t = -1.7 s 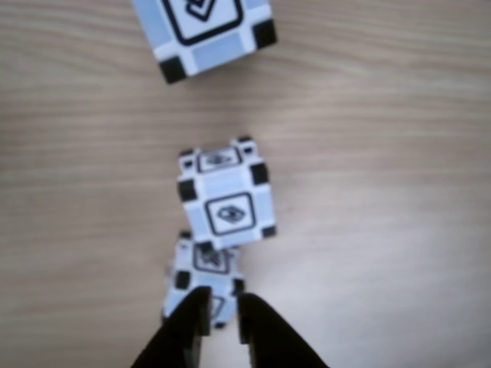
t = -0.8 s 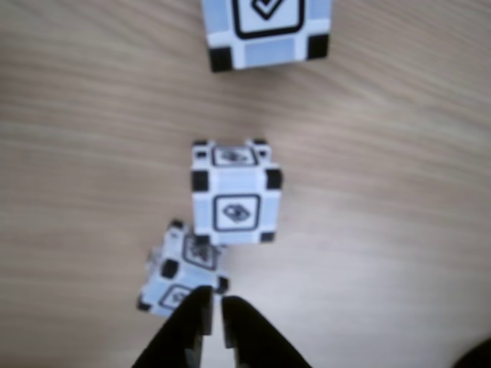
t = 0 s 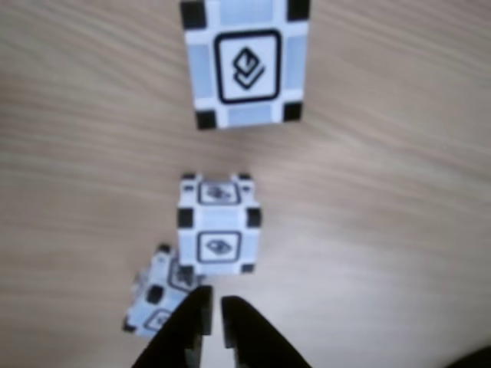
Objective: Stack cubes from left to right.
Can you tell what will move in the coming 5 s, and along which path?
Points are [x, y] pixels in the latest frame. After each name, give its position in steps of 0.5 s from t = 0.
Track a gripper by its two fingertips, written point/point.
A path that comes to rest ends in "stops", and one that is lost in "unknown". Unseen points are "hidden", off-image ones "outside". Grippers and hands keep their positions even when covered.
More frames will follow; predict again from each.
white cube with layered diamond symbol: [246, 58] [240, 137] [244, 170] [255, 174] [266, 179] [312, 201] [354, 231] [391, 256] [436, 280] [376, 253] [374, 278]
white cube with paperclip symbol: [219, 224] [204, 267] [202, 287] [209, 293] [215, 298] [242, 319] [263, 339] [274, 351] [290, 363] [262, 355] [249, 364]
black robot gripper: [206, 288]/[228, 297] [206, 288]/[228, 297] [205, 288]/[280, 308] [204, 288]/[368, 327] [204, 288]/[456, 345] [203, 288]/[489, 354] stops

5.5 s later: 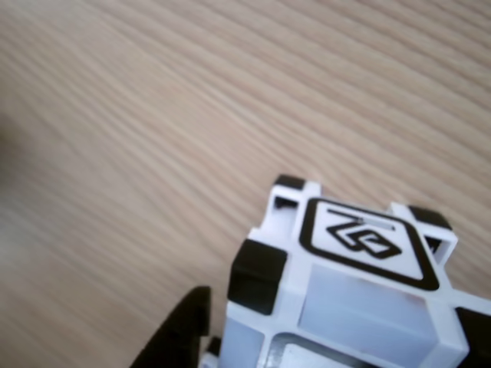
white cube with layered diamond symbol: [358, 301] [359, 324] [318, 321] [306, 319] stops
white cube with paperclip symbol: [215, 364] hidden hidden hidden [201, 304] [217, 229] [278, 132] [327, 50] [343, 34] [351, 33] [361, 34]
black robot gripper: [203, 288]/[489, 354] [203, 288]/[489, 340] [201, 288]/[423, 306] [199, 288]/[403, 301] stops

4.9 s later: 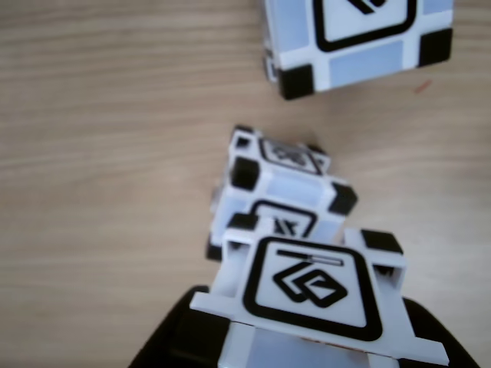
white cube with layered diamond symbol: [308, 317] [308, 317] [308, 317] [311, 317] [338, 302] [338, 324] [353, 354] [339, 343] [305, 317] [299, 317] [273, 331]
white cube with paperclip symbol: [357, 32] [376, 40] [395, 48] [400, 50] [401, 52] [409, 78] [435, 120] [429, 113] [399, 79] [383, 88] [349, 141]
black robot gripper: [201, 288]/[405, 301] [201, 288]/[405, 301] [201, 288]/[405, 301] [203, 288]/[408, 301] [203, 288]/[489, 347] [203, 288]/[489, 351] stops

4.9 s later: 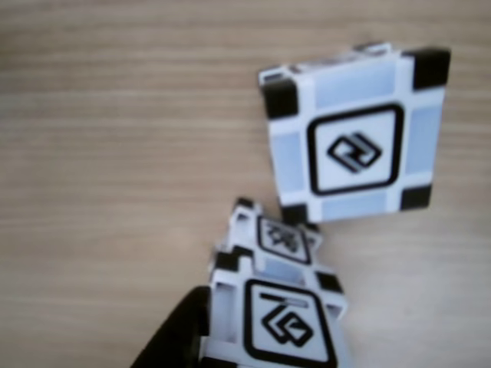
white cube with layered diamond symbol: [276, 329] [259, 337] [249, 363] hidden hidden hidden hidden hidden hidden [142, 358] [114, 336]
white cube with paperclip symbol: [354, 133] [327, 173] [374, 225] [327, 266] [311, 300] [342, 326] [321, 336] [315, 336] stops
black robot gripper: [203, 288]/[489, 351] [203, 288]/[489, 351] [203, 288]/[489, 351] [203, 288]/[489, 351] [203, 288]/[489, 351] [203, 288]/[489, 351] [201, 288]/[433, 314] [201, 287]/[418, 304] stops

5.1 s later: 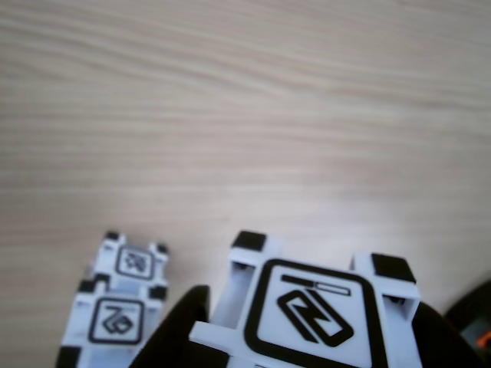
white cube with layered diamond symbol: [110, 333] [162, 243] [204, 211] [242, 215] [283, 233] [306, 195] [307, 199] [307, 205] [305, 207] [301, 204] [296, 202]
white cube with paperclip symbol: [316, 335] [316, 335] [316, 335] [316, 335] [315, 335] [315, 335] [315, 335] [315, 335] [320, 328] [328, 314] [335, 300]
black robot gripper: [202, 287]/[420, 304] [202, 287]/[420, 304] [202, 287]/[420, 304] [202, 287]/[420, 304] [202, 287]/[420, 304] [202, 287]/[420, 304] [202, 287]/[420, 304] [202, 287]/[420, 304] [202, 288]/[434, 312] [203, 288]/[459, 327] [203, 288]/[484, 343]

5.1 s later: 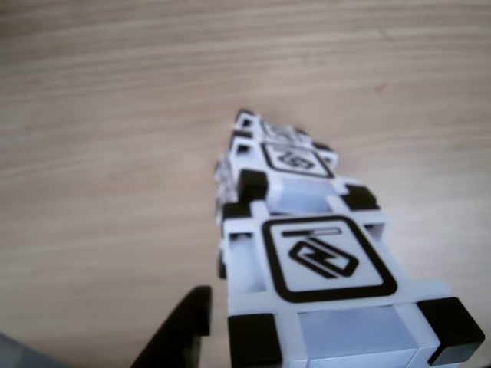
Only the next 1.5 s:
white cube with layered diamond symbol: [295, 201] [289, 206] [305, 246] [312, 314]
white cube with paperclip symbol: [338, 296] [326, 305] [329, 335] hidden

